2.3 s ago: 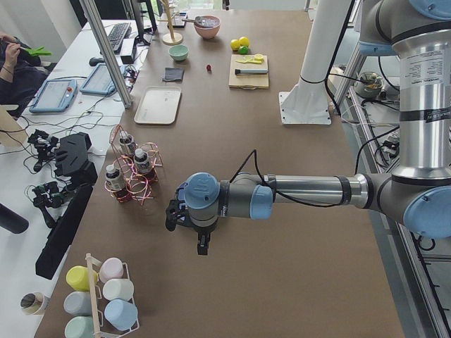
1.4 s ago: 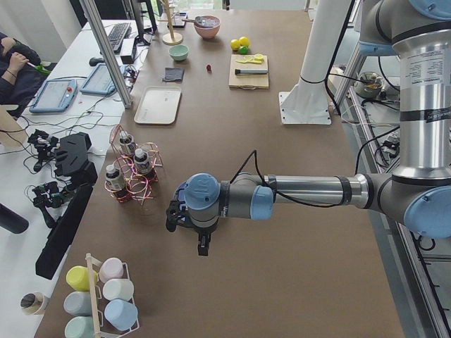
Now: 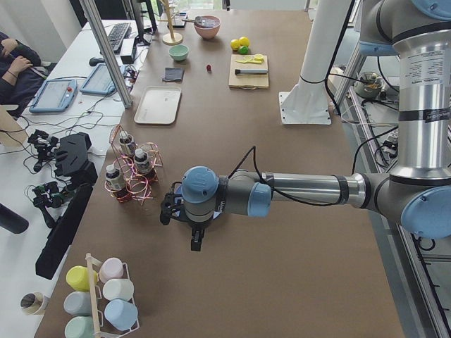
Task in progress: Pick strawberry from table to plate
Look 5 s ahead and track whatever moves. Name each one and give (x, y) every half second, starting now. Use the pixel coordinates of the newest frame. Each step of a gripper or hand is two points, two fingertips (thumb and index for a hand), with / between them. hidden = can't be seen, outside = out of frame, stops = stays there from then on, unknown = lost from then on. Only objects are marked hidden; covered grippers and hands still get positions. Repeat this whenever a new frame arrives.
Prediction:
blue plate: (199, 200) (199, 200) (199, 200) (199, 200) (199, 200) (199, 200) (199, 200) (200, 181) (201, 162) (203, 144) (207, 129)
hand on the left: (6, 49)/(3, 56) (43, 67)/(48, 69) outside outside outside outside outside outside outside outside outside
hand on the right: (26, 60)/(32, 65) (37, 72)/(44, 76) (36, 80)/(42, 83) (34, 89)/(39, 91) (32, 94)/(37, 94) stops
robot's left gripper: (197, 245)/(202, 219) (192, 240)/(198, 214) (174, 229)/(183, 206) (174, 229)/(182, 206) (179, 227)/(185, 207) (185, 231)/(191, 212) (188, 231)/(194, 214) (194, 219)/(195, 216) (193, 195)/(193, 194) (196, 160)/(196, 159) (201, 130)/(201, 129)
robot's right gripper: (227, 10)/(224, 4) (224, 9)/(221, 3) (217, 8)/(213, 3) (213, 18)/(210, 12) (212, 26)/(210, 20) (211, 31)/(210, 24) stops

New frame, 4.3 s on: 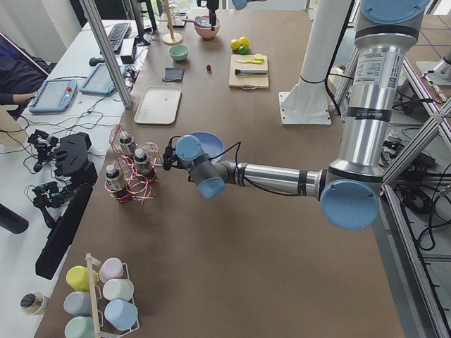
blue plate: (202, 149) (206, 134) (209, 118) (213, 103) stops
robot's left gripper: (194, 172)/(195, 171) (200, 135)/(200, 135) (204, 120)/(204, 119) (210, 118)/(210, 117) (212, 119)/(212, 116) (206, 127)/(207, 112) (201, 139)/(203, 123) stops
robot's right gripper: (211, 30)/(209, 24) (211, 30)/(209, 24) (211, 31)/(209, 24) (211, 31)/(209, 24) (211, 31)/(209, 24) (210, 38)/(208, 31) (209, 54)/(209, 47) (204, 65)/(204, 58) (208, 70)/(208, 63) stops

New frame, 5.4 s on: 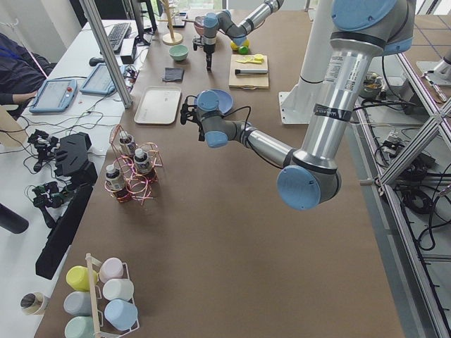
red strawberry: (209, 68) (208, 66) (208, 65) (210, 77) (212, 90) (213, 102) stops
hand on the left: outside outside outside outside outside (35, 70)/(40, 76) (22, 55)/(26, 61) (12, 42)/(14, 47) (9, 35)/(6, 34) (7, 28)/(0, 23) (8, 22)/(1, 17)
hand on the right: (32, 93)/(37, 94) (32, 93)/(37, 94) (32, 92)/(37, 93) (33, 87)/(38, 90) (33, 82)/(39, 86) (33, 77)/(40, 82) (28, 72)/(34, 78) stops
robot's left gripper: (201, 139)/(203, 122) (201, 139)/(203, 122) (193, 150)/(196, 132) (176, 183)/(183, 163) (174, 198)/(182, 177) (178, 202)/(186, 180) (179, 203)/(186, 181) (179, 203)/(186, 181) (178, 206)/(186, 183) (175, 228)/(184, 203) (189, 256)/(197, 230)
robot's right gripper: (207, 70)/(206, 64) (206, 67)/(205, 64) (206, 66)/(207, 63) (213, 81)/(214, 78) (214, 98)/(215, 94) (211, 103)/(212, 100) (211, 104)/(212, 101) (210, 104)/(212, 98) (201, 85)/(204, 76) (197, 48)/(197, 40) (201, 26)/(200, 18)

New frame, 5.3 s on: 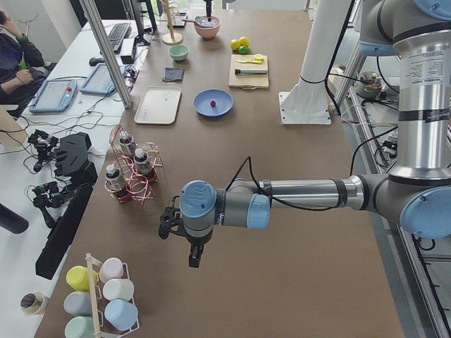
robot's left gripper: (196, 261)/(202, 235) (200, 264)/(205, 237) (199, 263)/(205, 236) (199, 263)/(205, 236) (200, 263)/(205, 236) (203, 265)/(208, 238) (206, 267)/(210, 240) stops
robot's right gripper: (208, 21)/(208, 13) (217, 8)/(218, 1) (219, 7)/outside (219, 7)/(220, 0) (220, 8)/(221, 0) (222, 8)/(223, 1) stops

